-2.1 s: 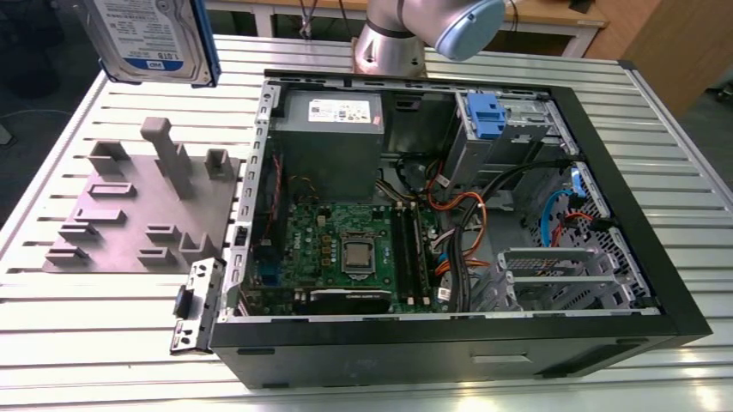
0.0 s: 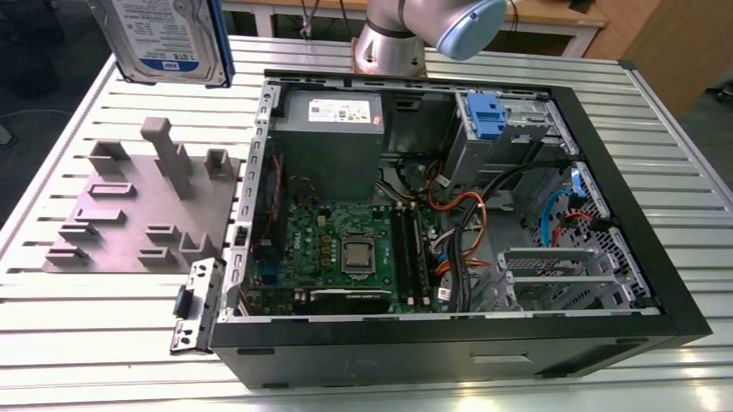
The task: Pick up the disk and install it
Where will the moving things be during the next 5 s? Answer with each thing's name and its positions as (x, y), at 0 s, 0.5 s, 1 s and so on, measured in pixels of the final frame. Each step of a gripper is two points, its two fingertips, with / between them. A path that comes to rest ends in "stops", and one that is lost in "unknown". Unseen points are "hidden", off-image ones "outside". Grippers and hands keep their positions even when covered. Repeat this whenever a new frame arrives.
hard disk in blue caddy: (159, 26) (159, 28) (159, 29) (158, 33) (165, 35) (174, 35) (186, 35) (190, 38) (194, 40) (200, 41) (214, 42)

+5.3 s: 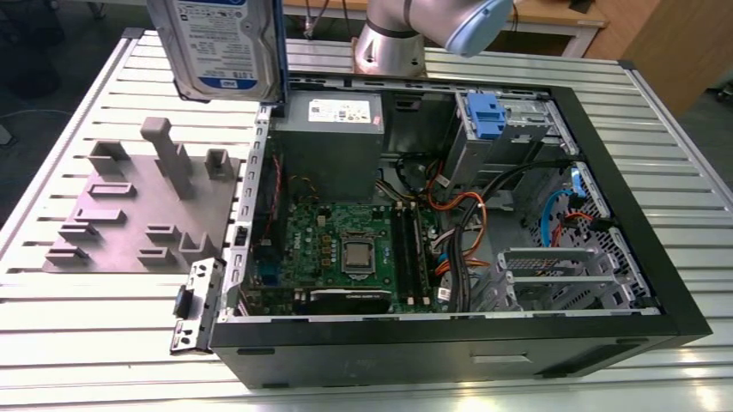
hard disk in blue caddy: (222, 42) (230, 43) (235, 44) (235, 44) (235, 44) (234, 46) (245, 49) (259, 51) (273, 54) (289, 55) (306, 56)
gripper: outside outside outside outside outside outside outside/(191, 0) outside/(214, 3) outside/(223, 9) outside/(233, 14) outside/(252, 16)

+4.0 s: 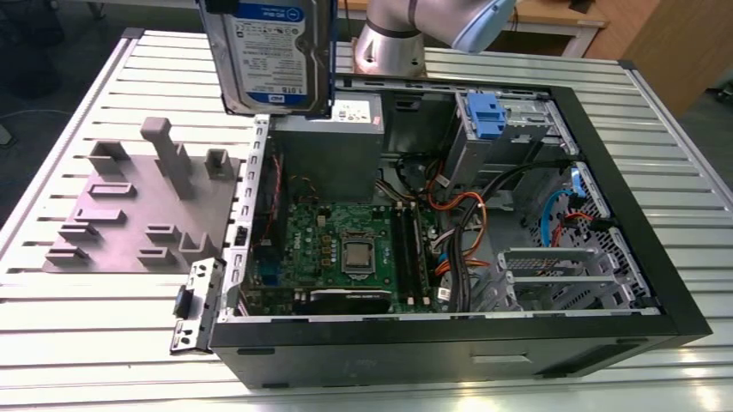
hard disk in blue caddy: (273, 54) (289, 55) (306, 56) (322, 58) (341, 59) (361, 61) (381, 63) (396, 66) (408, 69) stops
gripper: outside/(223, 9) outside/(233, 14) outside/(252, 16) (281, 1)/(277, 18) (302, 3)/(299, 20) (326, 5)/(324, 22) (346, 9)/(345, 25) (356, 14)/(356, 32) (370, 19)/(371, 36) (376, 20)/(377, 37) (378, 21)/(379, 38)

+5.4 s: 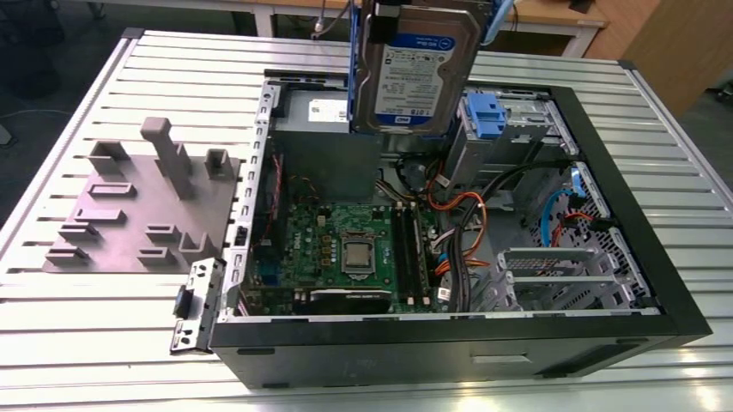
hard disk in blue caddy: (416, 71) (417, 72) (419, 76) (420, 82) (423, 88) (426, 95) (427, 97) (427, 97) (429, 97) (436, 98) (441, 99)
gripper: (378, 21)/(379, 39) (378, 23)/(379, 41) (378, 27)/(379, 45) (379, 34)/(381, 53) (381, 42)/(382, 61) (383, 51)/(384, 72) (383, 52)/(384, 72) (383, 52)/(384, 73) (383, 52)/(384, 73) (389, 52)/(391, 73) (398, 54)/(400, 75)

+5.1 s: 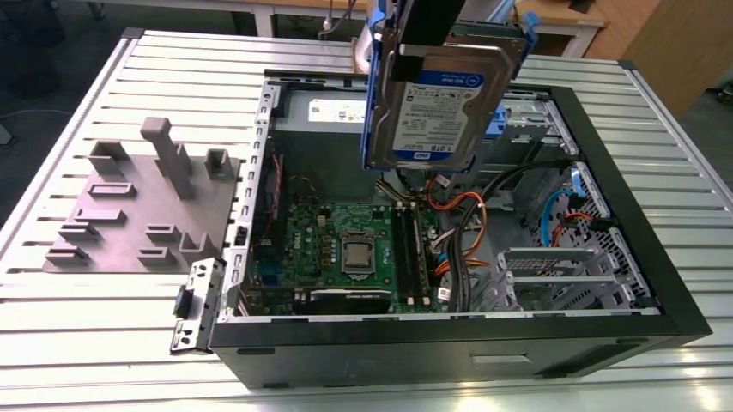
hard disk in blue caddy: (442, 100) (444, 104) (444, 105) (444, 105) (445, 107) (446, 111) (449, 119) (462, 122) (472, 125) (478, 128) (486, 140)
gripper: (398, 54)/(400, 75) (399, 59)/(401, 81) (399, 61)/(401, 82) (399, 61)/(402, 83) (399, 61)/(402, 83) (400, 67)/(403, 90) (402, 76)/(405, 99) (415, 80)/(418, 103) (429, 81)/(433, 105) (432, 86)/(436, 111) (437, 99)/(442, 125)

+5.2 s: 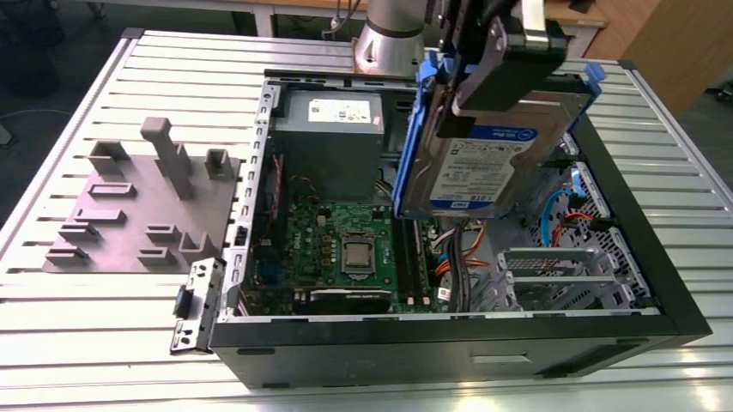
hard disk in blue caddy: (489, 145) (509, 151) (526, 158) (535, 165) (536, 167) (537, 169) (539, 171) (555, 174) (570, 179) (581, 186) (590, 191)
gripper: (443, 104)/(448, 130) (465, 112)/(472, 138) (487, 119)/(495, 146) (493, 127)/(501, 154) (493, 128)/(502, 155) (493, 128)/(502, 156) (496, 132)/(505, 160) (516, 136)/(526, 163) (528, 144)/(539, 172) (539, 153)/(550, 181) (554, 159)/(565, 187)

